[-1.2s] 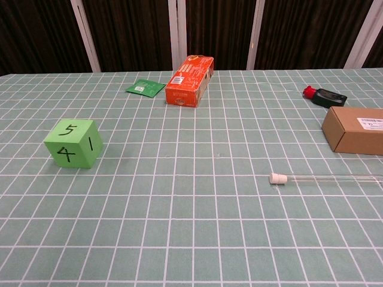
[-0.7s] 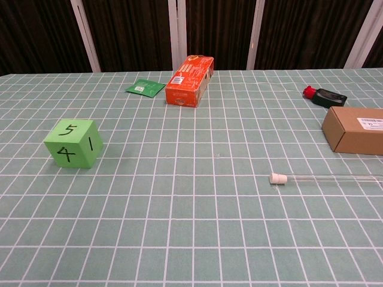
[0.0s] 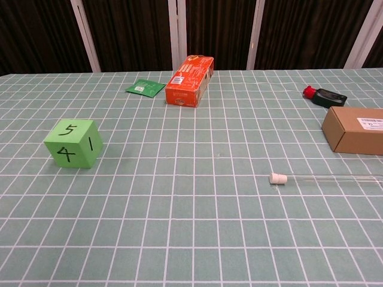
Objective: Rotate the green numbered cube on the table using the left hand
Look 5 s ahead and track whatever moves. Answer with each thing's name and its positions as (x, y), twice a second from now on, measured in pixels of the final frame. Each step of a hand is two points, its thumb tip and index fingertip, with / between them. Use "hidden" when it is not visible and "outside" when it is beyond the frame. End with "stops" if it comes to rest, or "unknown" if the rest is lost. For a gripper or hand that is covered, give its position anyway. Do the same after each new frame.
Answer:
green numbered cube: (74, 143) (74, 143) (74, 143) (74, 143) (81, 144) (93, 145) (105, 143) (111, 140) (116, 137) (118, 135) (119, 131)
black and silver robot hand: outside outside (0, 152)/(19, 136) (12, 157)/(35, 140) (30, 165)/(57, 147) (48, 173)/(75, 154) (69, 173)/(95, 154) (91, 167)/(113, 147) (105, 157)/(124, 136) (112, 151)/(129, 131) (118, 144)/(133, 125)

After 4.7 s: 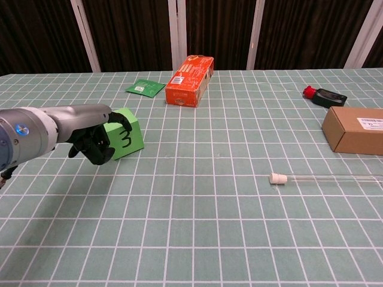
green numbered cube: (118, 134) (119, 130) (116, 128) (114, 127) (114, 127) (114, 127) (115, 127) (118, 128) (126, 129) (132, 130) (133, 131)
black and silver robot hand: (113, 149)/(130, 130) (121, 141)/(135, 122) (117, 131)/(129, 112) (106, 124)/(119, 104) (67, 121)/(84, 100) (47, 128)/(67, 106) (63, 140)/(81, 117) (80, 145)/(96, 122) (88, 151)/(104, 127) (95, 156)/(113, 133) outside

